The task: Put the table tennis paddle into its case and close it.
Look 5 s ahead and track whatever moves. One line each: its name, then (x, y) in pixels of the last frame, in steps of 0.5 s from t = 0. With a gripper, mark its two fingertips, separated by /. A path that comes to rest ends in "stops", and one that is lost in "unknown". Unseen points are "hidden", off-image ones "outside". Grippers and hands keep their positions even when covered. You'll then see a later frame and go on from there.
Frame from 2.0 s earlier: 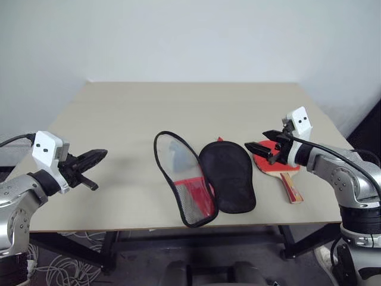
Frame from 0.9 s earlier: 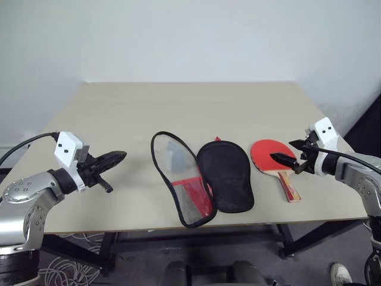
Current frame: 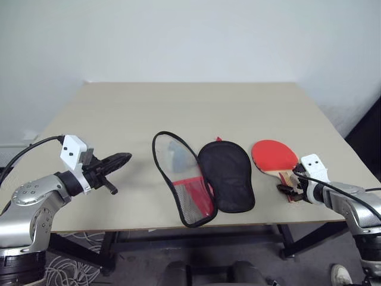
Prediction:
red table tennis paddle: (277, 166) (284, 159) (251, 146) (225, 162) (228, 166) (228, 168) (228, 168) (228, 168) (232, 169) stops
red and black paddle case: (205, 178) (205, 178) (205, 178) (206, 177) (206, 176) (207, 175) (207, 175) (207, 175) (221, 171) (231, 167) (233, 175)
blue plush zipper charm: (178, 156) (178, 156) (178, 156) (178, 156) (179, 156) (180, 155) (180, 155) (180, 155) (184, 155) (187, 154) (188, 153)
left gripper: (132, 155)/(130, 154) (135, 156)/(133, 154) (135, 157)/(133, 155) (135, 157)/(132, 155) (135, 157)/(132, 155) (135, 159)/(132, 157) (138, 159)/(136, 157) (147, 166)/(144, 164) (190, 151)/(188, 149) (214, 133)/(212, 130) (222, 157)/(219, 154)
right gripper: (276, 187)/(293, 173) (284, 174)/(295, 169) (254, 164)/(264, 161) (230, 177)/(240, 174) (230, 179)/(241, 176) (229, 178)/(241, 174) (232, 154)/(249, 145) (246, 139)/(261, 126) (246, 130)/(262, 117) (251, 118)/(268, 106) (249, 115)/(267, 103)

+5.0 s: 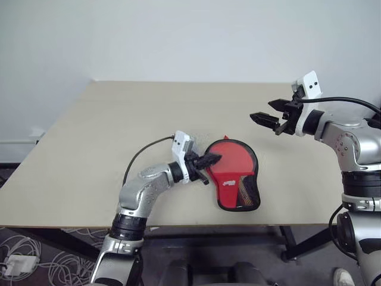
red table tennis paddle: (232, 169) (232, 169) (232, 169) (232, 168) (233, 168) (234, 167) (235, 168) (241, 179) (245, 196) stops
red and black paddle case: (233, 175) (233, 175) (233, 175) (234, 174) (234, 174) (235, 173) (236, 174) (242, 186) (247, 204) stops
blue plush zipper charm: (188, 153) (188, 153) (188, 153) (188, 153) (188, 153) (188, 153) (188, 153) (192, 156) (201, 164) stops
left gripper: (222, 157)/(219, 154) (218, 181)/(215, 178) (226, 192)/(223, 190) (230, 190)/(227, 188) (234, 188)/(231, 185) (236, 187)/(234, 184) (233, 194)/(231, 194) (239, 210)/(236, 210) (241, 232)/(238, 230) (240, 235)/(237, 233) (238, 233)/(236, 231)
right gripper: (249, 115)/(267, 103) (245, 122)/(263, 110) (242, 124)/(260, 113) (239, 126)/(257, 116) (236, 129)/(254, 119) (234, 130)/(252, 121) (232, 128)/(251, 118) (231, 129)/(250, 120) (230, 133)/(249, 124) stops

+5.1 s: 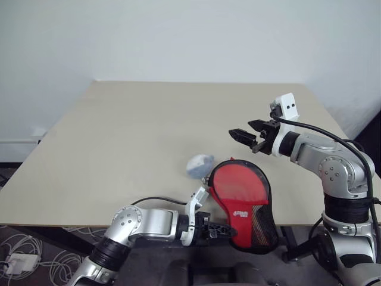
blue plush zipper charm: (200, 166) (200, 166) (200, 166) (200, 166) (200, 166) (200, 166) (200, 166) (201, 166) (202, 165) (204, 152) (210, 145)
left gripper: (238, 232)/(235, 231) (242, 222)/(232, 216) (244, 195)/(227, 182) (245, 190)/(236, 183) (246, 189)/(243, 187) (249, 191)/(247, 189) stops
right gripper: (228, 131)/(247, 123) (230, 128)/(248, 119) (233, 120)/(252, 110) (219, 119)/(234, 106) (198, 128)/(208, 111) (189, 158)/(196, 142) (190, 165)/(198, 149) (195, 164)/(201, 152) (198, 163)/(202, 157) (202, 151)/(204, 145) (207, 143)/(209, 138)

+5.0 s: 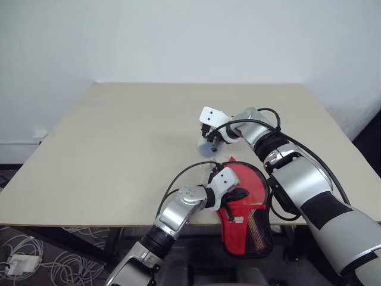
blue plush zipper charm: (210, 145) (233, 141) (253, 144) (261, 147) (267, 150) (272, 156) (271, 155) (273, 159) (274, 166) (273, 168) (270, 164)
right gripper: (207, 143)/(209, 138) (229, 138)/(231, 133) (252, 139)/(253, 135) (257, 144)/(260, 134) (259, 151)/(264, 134) (256, 146)/(265, 130) (258, 141)/(269, 131) (266, 149)/(275, 138) (268, 163)/(276, 147) (265, 170)/(271, 155) (264, 163)/(270, 153)

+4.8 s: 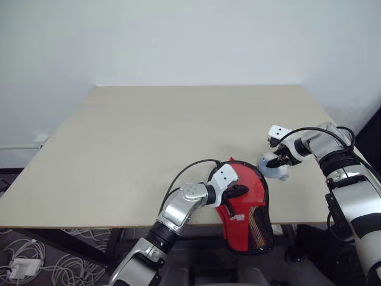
blue plush zipper charm: (273, 167) (269, 164) (276, 171) (290, 178) (303, 186) (309, 203) (308, 224) (314, 240) (305, 245) (292, 248) (279, 250)
left gripper: (249, 189)/(247, 187) (246, 184)/(244, 183) (244, 182)/(242, 181) (243, 182)/(241, 180) (245, 183)/(243, 182) (247, 185)/(244, 183) (248, 185)/(245, 184) (247, 186)/(245, 184) (232, 177)/(225, 171) (212, 166)/(200, 155) (193, 154)/(175, 138)
right gripper: (266, 166)/(271, 154) (264, 163)/(269, 153) (271, 172)/(277, 161) (286, 178)/(292, 167) (299, 187)/(305, 174) (304, 203)/(310, 190) (303, 224)/(310, 209) (310, 241)/(315, 225) (295, 223)/(301, 205) (275, 196)/(281, 177) (255, 169)/(262, 148)

